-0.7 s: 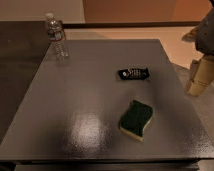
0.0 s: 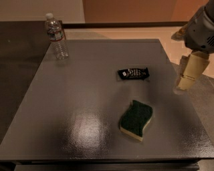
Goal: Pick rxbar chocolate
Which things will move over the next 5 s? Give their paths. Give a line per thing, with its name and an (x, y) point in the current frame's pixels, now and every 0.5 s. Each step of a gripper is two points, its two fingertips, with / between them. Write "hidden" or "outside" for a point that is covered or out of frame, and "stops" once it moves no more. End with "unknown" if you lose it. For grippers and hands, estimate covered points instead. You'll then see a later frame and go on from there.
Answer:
black chocolate RXBAR: (134, 74) (134, 74) (134, 74) (134, 74) (134, 74) (134, 74) (134, 75) (134, 75) (134, 75) (134, 73) (131, 65)
robot gripper: (178, 93)/(172, 38) (163, 90)/(158, 41) (152, 87)/(148, 43) (144, 84)/(141, 46) (142, 87)/(138, 50) (139, 88)/(135, 55) (136, 85)/(133, 61) (133, 82)/(131, 67) (132, 80)/(130, 69) (132, 77)/(129, 67) (129, 69)/(126, 60)

